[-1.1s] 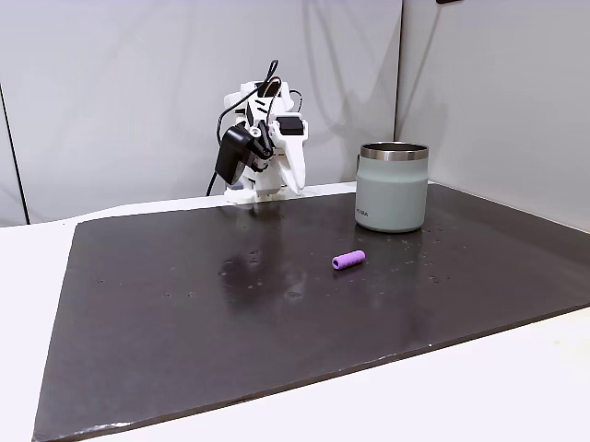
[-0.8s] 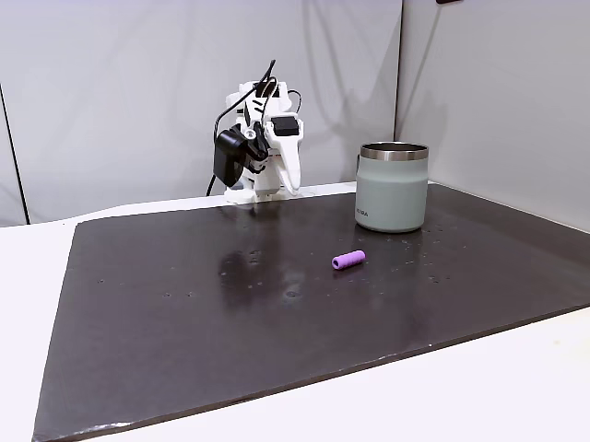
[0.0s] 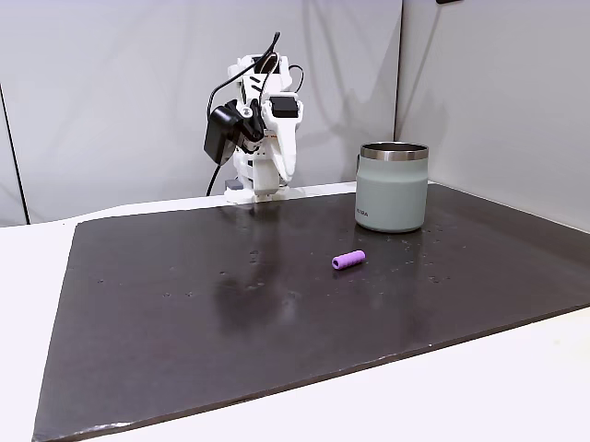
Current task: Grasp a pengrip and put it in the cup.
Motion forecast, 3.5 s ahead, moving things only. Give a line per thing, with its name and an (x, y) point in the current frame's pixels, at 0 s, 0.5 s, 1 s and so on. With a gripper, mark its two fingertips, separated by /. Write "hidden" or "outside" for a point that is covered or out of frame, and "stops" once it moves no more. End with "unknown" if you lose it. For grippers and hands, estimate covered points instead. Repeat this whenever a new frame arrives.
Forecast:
purple pen grip: (348, 260) (348, 260) (348, 260) (348, 260) (346, 253) (355, 222) (372, 180) (390, 138)
white robot gripper: (286, 181)/(289, 176) (299, 200)/(309, 196) (324, 233)/(342, 239) (336, 252)/(353, 260) (338, 253)/(348, 260) (348, 223)/(355, 229) (366, 180)/(375, 185) (384, 137)/(394, 141)

